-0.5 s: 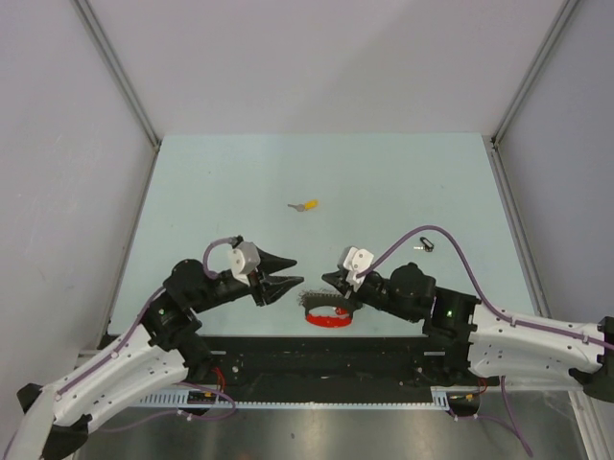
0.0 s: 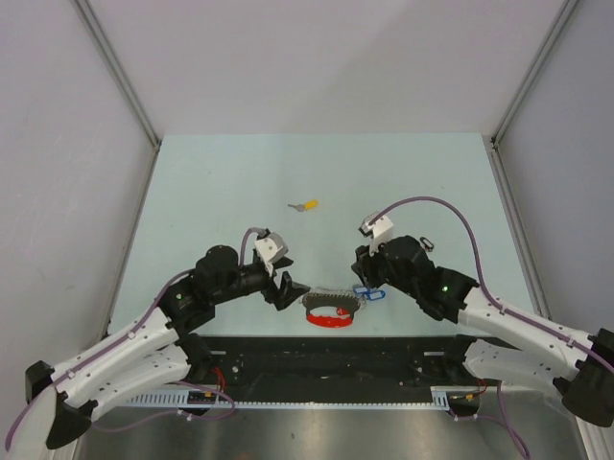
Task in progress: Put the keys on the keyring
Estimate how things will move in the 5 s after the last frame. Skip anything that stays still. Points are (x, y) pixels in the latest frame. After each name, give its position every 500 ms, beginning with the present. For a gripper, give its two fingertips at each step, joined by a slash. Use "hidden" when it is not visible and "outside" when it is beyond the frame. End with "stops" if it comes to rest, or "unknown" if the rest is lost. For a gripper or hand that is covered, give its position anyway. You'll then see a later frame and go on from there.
metal keyring holder with red handle: (328, 308) (316, 307) (305, 307) (293, 307) (293, 307) (296, 304) (303, 301) (313, 291) (332, 266) (346, 245) (349, 272)
key with blue tag and white label: (374, 295) (362, 299) (351, 303) (339, 307) (336, 308) (337, 305) (339, 305) (340, 307) hidden hidden hidden
key with blue tag: (361, 290) (350, 294) (339, 297) (328, 300) hidden (328, 288) (333, 286) (341, 274) (351, 242) (359, 226) (382, 256)
key with red tag: (342, 311) hidden hidden hidden hidden (312, 310) hidden hidden (353, 251) hidden (369, 258)
robot's left gripper: (294, 263)/(309, 287) (277, 258)/(303, 278) (265, 249)/(293, 265) (250, 242)/(279, 256) (247, 242)/(275, 254) (248, 243)/(276, 255) (251, 244)/(278, 257) (253, 245)/(280, 258) (252, 245)/(279, 258) stops
robot's right gripper: (352, 266)/(360, 261) (355, 304)/(371, 299) (306, 323)/(321, 314) (322, 298)/(334, 287) (324, 305)/(333, 293) (330, 296)/(333, 293) (342, 295)/(342, 295) (347, 286)/(347, 286) (358, 254)/(358, 254) (363, 228)/(363, 228) (389, 268)/(389, 268)

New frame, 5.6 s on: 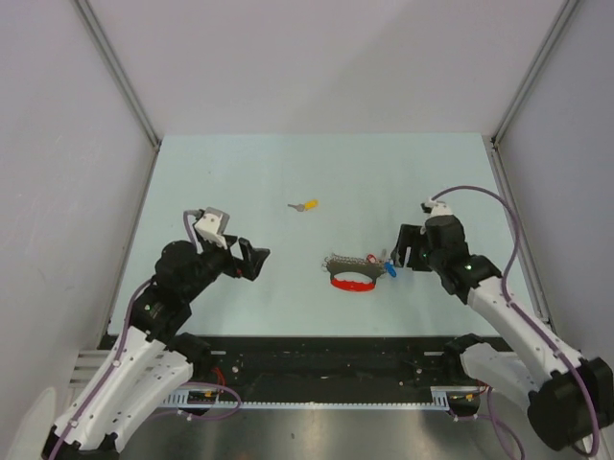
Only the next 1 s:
robot's left gripper: (237, 237)/(267, 248) (191, 235)/(226, 238) (171, 241)/(206, 239)
robot's right gripper: (393, 254)/(418, 255) (440, 235)/(475, 241) (473, 247)/(511, 257)

